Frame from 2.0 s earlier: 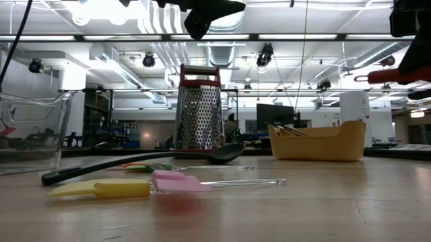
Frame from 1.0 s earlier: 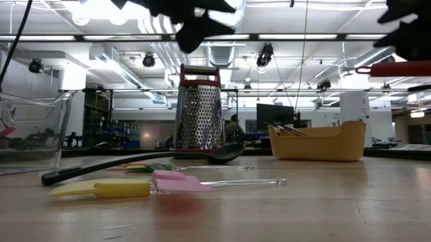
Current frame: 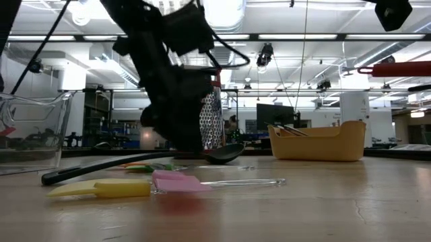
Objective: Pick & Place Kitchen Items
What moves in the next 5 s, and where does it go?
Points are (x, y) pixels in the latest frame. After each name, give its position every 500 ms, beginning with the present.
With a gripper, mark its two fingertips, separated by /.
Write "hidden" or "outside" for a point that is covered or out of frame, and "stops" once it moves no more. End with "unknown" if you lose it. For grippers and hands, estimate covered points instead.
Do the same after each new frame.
black serving spoon: (148, 160) (143, 159) (180, 132) (217, 105) (245, 78) (265, 52) (267, 50) (264, 48) (261, 44) (267, 31) (271, 25)
robot's left gripper: (189, 153)/(199, 151) (187, 160)/(196, 159) (190, 159)/(193, 159) (223, 120)/(224, 120) (243, 64)/(239, 66) (241, 55)/(237, 58) (238, 58)/(233, 61) (237, 58)/(233, 62) (239, 52)/(236, 57) (220, 3)/(219, 4) outside
robot's right gripper: outside outside outside outside outside (311, 0)/(309, 26) (299, 32)/(300, 52) (299, 42)/(299, 56) (305, 59)/(305, 59) (306, 53)/(306, 53) (309, 55)/(309, 55)

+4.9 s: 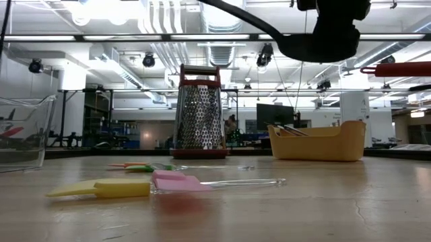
black serving spoon: (269, 28) (277, 13) (284, 2) (277, 1) (277, 1) (277, 1) (269, 6) (270, 10) (276, 14) (280, 18) (276, 22)
robot's right gripper: (309, 53)/(309, 53) (303, 37)/(303, 38) (290, 7)/(290, 7) (275, 3)/(276, 4) outside/(274, 0) (275, 2)/(275, 2) outside outside outside outside outside

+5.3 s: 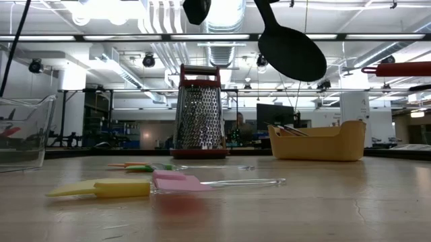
black serving spoon: (275, 24) (313, 12) hidden hidden hidden (414, 71) stops
robot's left gripper: outside outside outside outside outside (225, 11)/outside (203, 35)/(201, 13) (201, 40)/(198, 18) (184, 65)/(177, 49) (173, 106)/(148, 101) (167, 150)/(143, 153)
robot's right gripper: outside outside outside outside outside outside outside outside outside outside (362, 17)/(362, 17)

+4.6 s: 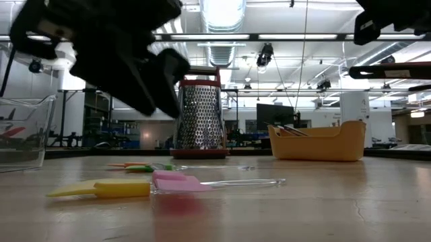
pink spatula with clear handle: (170, 178) (170, 178) (171, 175) (173, 174) (195, 171) (185, 95) (90, 52) (27, 66) (12, 89) (7, 133) (7, 133)
yellow spatula with clear handle: (155, 187) (155, 187) (156, 187) (157, 187) (164, 186) stops
robot's left gripper: (176, 113)/(152, 110) (166, 153)/(141, 157) (169, 155)/(140, 162) (178, 173)/(154, 182) (164, 188)/(162, 188) (157, 109)/(156, 108) (29, 23)/(27, 20) outside outside outside outside
robot's right gripper: outside (361, 31)/(361, 31) (357, 49)/(357, 49) stops

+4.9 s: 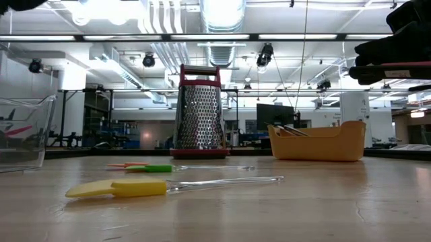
orange spatula with clear handle: (156, 165) (156, 165) (156, 165) (159, 165) (161, 164) (156, 158) (133, 110) (56, 59) (11, 67) (6, 102) hidden
robot's left gripper: outside (149, 40)/(144, 19) (170, 129)/(171, 127) (179, 166)/(180, 169) (169, 188)/(166, 196) (175, 181)/(174, 182) (181, 120)/(181, 119) (69, 36)/(68, 33) outside outside outside

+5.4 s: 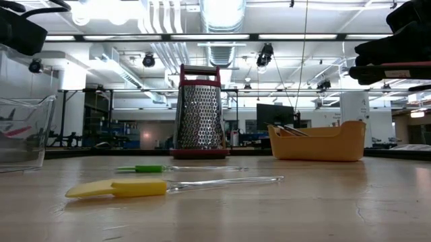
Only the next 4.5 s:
green spatula with clear handle: (179, 169) (179, 169) (179, 169) (179, 169) (179, 169) (178, 168) (177, 167) (168, 161) (99, 112) (31, 62)
robot's left gripper: outside outside outside (154, 48)/(158, 41) (158, 134)/(159, 138) (163, 158)/(162, 162) (153, 171)/(152, 175) (150, 162)/(150, 162) (98, 70)/(96, 66) outside

